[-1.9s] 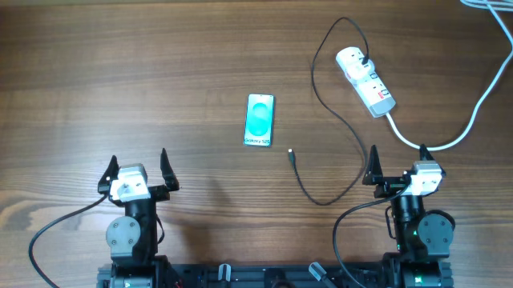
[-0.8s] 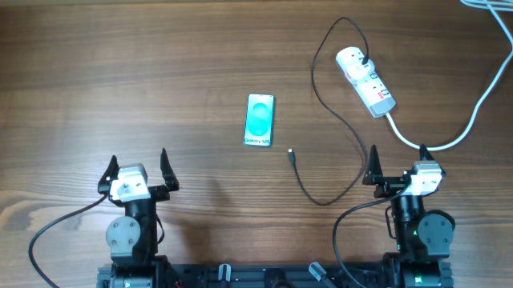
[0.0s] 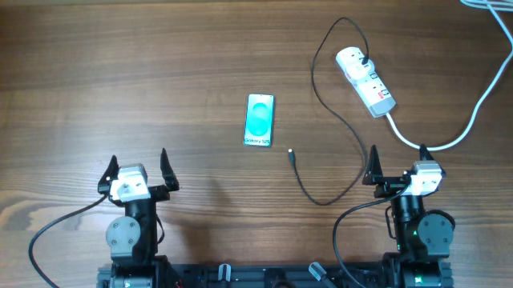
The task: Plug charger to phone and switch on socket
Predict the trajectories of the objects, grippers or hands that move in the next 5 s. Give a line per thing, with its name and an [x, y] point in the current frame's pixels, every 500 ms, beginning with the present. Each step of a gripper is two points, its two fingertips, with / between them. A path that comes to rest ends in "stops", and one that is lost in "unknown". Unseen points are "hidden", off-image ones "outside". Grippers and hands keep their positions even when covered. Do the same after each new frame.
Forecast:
robot's left gripper: [117, 157]/[162, 151] [117, 157]/[162, 151] [117, 157]/[162, 151] [117, 157]/[162, 151] [160, 144]/[199, 158] [148, 131]/[191, 159] [193, 60]/[220, 76] [235, 90]/[280, 93] [248, 95]/[287, 96] [237, 104]/[274, 101] [244, 114]/[280, 113]

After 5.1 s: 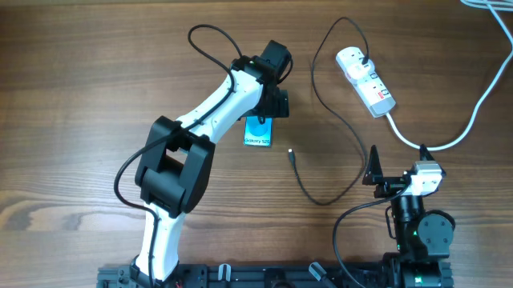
blue-screen smartphone: [259, 120] [259, 120] [259, 120] [259, 120] [259, 120] [259, 120] [254, 116] [251, 111] [257, 102] [265, 81] [254, 71]
robot's left gripper: [243, 114]/[279, 112] [244, 114]/[280, 114] [242, 120]/[277, 121] [244, 122]/[277, 124] [248, 122]/[273, 124] [249, 122]/[273, 124] [248, 123]/[271, 124] [240, 115]/[264, 113] [249, 113]/[267, 99] [263, 92]/[268, 67] [261, 80]/[265, 54]
robot's right gripper: [374, 146]/[420, 145] [374, 146]/[420, 145] [374, 146]/[420, 145] [374, 146]/[420, 145] [374, 146]/[420, 145] [374, 146]/[420, 145] [374, 146]/[420, 145] [374, 146]/[420, 145] [374, 146]/[420, 145] [372, 144]/[419, 140] [369, 159]/[394, 137]

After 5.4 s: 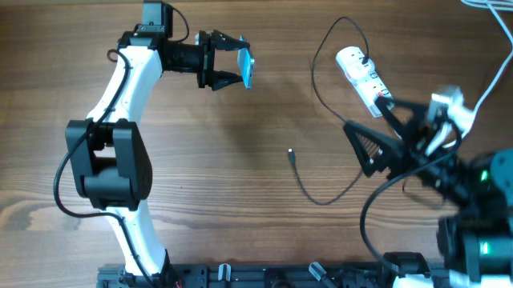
robot's left gripper: [245, 76]/[249, 50] [246, 76]/[249, 49] [255, 79]/[259, 52] [257, 80]/[260, 52] [257, 80]/[260, 52] [256, 80]/[260, 52] [253, 85]/[258, 43] [253, 74]/[255, 54] [253, 73]/[255, 56] [254, 70]/[255, 55] [254, 67]/[255, 57]
robot's right gripper: [344, 120]/[369, 92] [262, 95]/[301, 94] [238, 67]/[284, 68] [243, 66]/[279, 69] [247, 67]/[268, 69] [258, 67]/[259, 67] [266, 61]/[267, 61] [261, 66]/[262, 67] [261, 64]/[261, 65] [261, 70]/[261, 71] [258, 69]/[258, 70]

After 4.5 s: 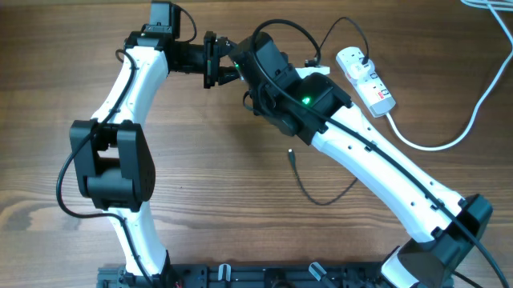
blue-screen smartphone: hidden [243, 62] [242, 62] [242, 62] [238, 74] [226, 82] [224, 82] [224, 82] [224, 82] [224, 82] [227, 78]
robot's left gripper: [254, 70]/[255, 55] [254, 67]/[255, 57] [254, 63]/[254, 62] [253, 59]/[253, 59] [231, 71]/[231, 71] [221, 78]/[221, 78] stops
robot's right gripper: [261, 70]/[261, 71] [258, 69]/[258, 70] [255, 66]/[255, 75] [254, 41]/[278, 78] [307, 100]/[355, 99] [296, 158]/[316, 154] [290, 162]/[303, 159] [288, 163]/[301, 160] [291, 162]/[296, 161] [289, 164]/[300, 162] [294, 164]/[296, 164]

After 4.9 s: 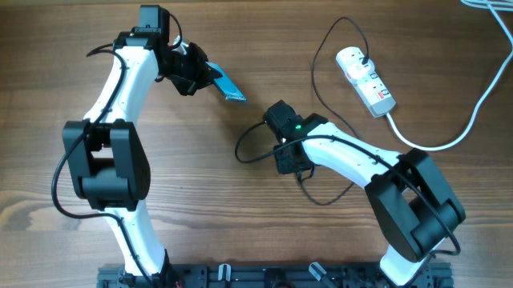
blue-screen smartphone: [224, 82] [237, 65] [253, 62] [261, 61] stops
black charger cable: [333, 116] [330, 113] [316, 104] [311, 100] stops
robot's left gripper: [220, 78]/[220, 78] [237, 60]/[237, 59] [251, 51]/[251, 51] [263, 55]/[263, 55] stops
robot's right gripper: [293, 164]/[296, 164] [291, 155]/[291, 155] [269, 127]/[269, 127] [267, 117]/[267, 117] stops

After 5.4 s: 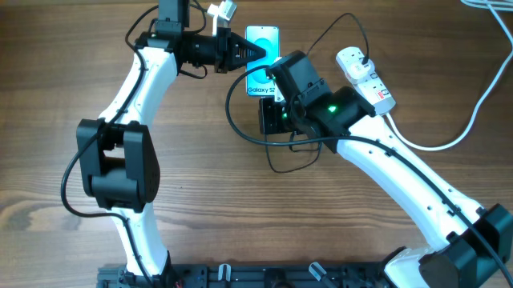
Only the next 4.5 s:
blue-screen smartphone: [262, 61] [264, 61] [263, 60] [261, 67] [259, 75] [260, 87] [265, 106] [268, 113] [273, 114] [275, 114]
black charger cable: [310, 98] [311, 97] [311, 97] [310, 100] [310, 104] [311, 109] [316, 115] [318, 118] stops
robot's left gripper: [264, 55]/[264, 55] [265, 55]/[265, 55] [265, 54]/[265, 54] [261, 52]/[261, 51] [267, 57]/[267, 57] [265, 85]/[266, 85] [265, 100]/[265, 99] [270, 109]/[272, 108] [256, 111]/[269, 107] [203, 86]/[236, 76]
robot's right gripper: [265, 115]/[265, 115] [266, 114]/[266, 114] [266, 111]/[266, 111] [263, 106]/[264, 106] [255, 80]/[286, 77] [333, 76]/[373, 89] [333, 77]/[374, 89] [333, 76]/[374, 88] [338, 75]/[381, 87] [384, 55]/[425, 69]

